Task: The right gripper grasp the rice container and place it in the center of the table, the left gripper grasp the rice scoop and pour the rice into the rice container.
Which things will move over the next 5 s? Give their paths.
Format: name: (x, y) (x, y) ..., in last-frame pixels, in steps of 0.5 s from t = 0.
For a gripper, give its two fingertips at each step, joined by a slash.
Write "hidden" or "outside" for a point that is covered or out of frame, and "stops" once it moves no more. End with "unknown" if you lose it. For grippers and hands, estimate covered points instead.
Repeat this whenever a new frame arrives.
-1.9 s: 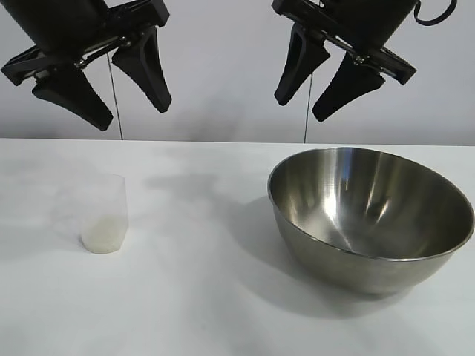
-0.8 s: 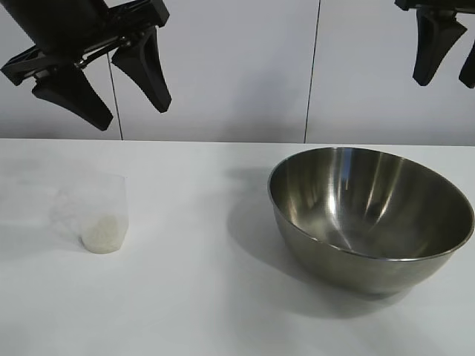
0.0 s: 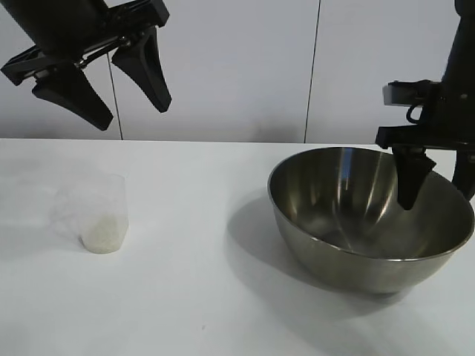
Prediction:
stainless steel bowl: (370, 219) (341, 219) (321, 200) (260, 198) (221, 220) (214, 226) stops
left gripper: (105, 129)/(165, 111) (105, 129)/(165, 111) (105, 129)/(165, 111) (105, 129)/(165, 111) (105, 129)/(165, 111) (105, 129)/(165, 111) (105, 129)/(165, 111) (106, 127)/(165, 109) (111, 117)/(169, 100) (98, 87)/(153, 76) (78, 142)/(95, 130)
right gripper: (406, 208)/(464, 203) (402, 218)/(427, 216) (388, 208)/(404, 208) (334, 206)/(348, 205) (292, 216)/(314, 220) (302, 177)/(339, 187) (320, 125)/(362, 137) (327, 103)/(370, 116) stops

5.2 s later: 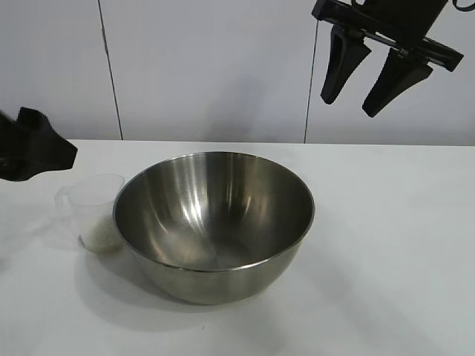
clear plastic rice scoop: (96, 212) (96, 212) (96, 212) (96, 212) (96, 212) (96, 212) (96, 212) (96, 212) (95, 212) (94, 211) (82, 202)
left gripper: (72, 165)/(76, 151) (28, 170)/(29, 154) (33, 195)/(33, 179) (43, 249)/(43, 236) (46, 222)/(47, 209) (54, 219)/(56, 206) (59, 233)/(60, 220) (65, 237)/(66, 226) (69, 221)/(71, 210) (70, 210)/(74, 199) (59, 205)/(61, 189)
right gripper: (327, 103)/(370, 116) (327, 103)/(370, 116) (327, 103)/(370, 116) (327, 103)/(370, 116) (327, 103)/(370, 116) (326, 103)/(369, 116) (325, 101)/(368, 115) (324, 100)/(366, 114) (323, 99)/(365, 113) (322, 98)/(364, 112) (317, 95)/(359, 110)

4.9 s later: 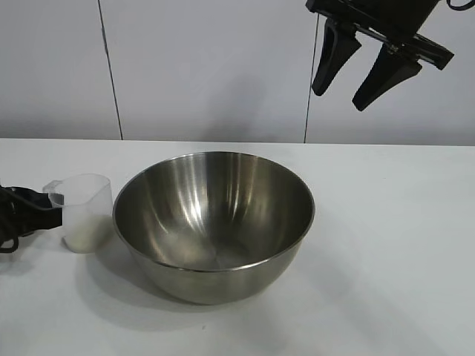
clear plastic rice scoop: (83, 212) (73, 151) (139, 123) (178, 124) (194, 126) (205, 159) (198, 149) (150, 56) hidden (71, 10) (36, 101)
left gripper: (62, 215)/(63, 199) (47, 152)/(49, 136) (111, 112)/(117, 99) (152, 104)/(161, 93) (184, 94)/(195, 86) (214, 129)/(224, 117) (209, 118)/(219, 107) (160, 36)/(170, 30) outside (33, 7)/(30, 0) (21, 102)/(19, 86)

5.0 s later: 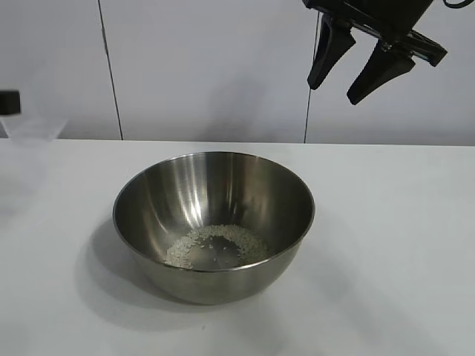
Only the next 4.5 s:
clear plastic rice scoop: (33, 108) (65, 178) (70, 207) (67, 216) stops
left gripper: (20, 110)/(19, 93) (43, 175)/(39, 163) (49, 201)/(46, 189) (40, 230)/(35, 208) outside (79, 82)/(75, 44) (68, 36)/(117, 27) (94, 77)/(140, 64) (100, 95)/(146, 80) (96, 108)/(142, 95)

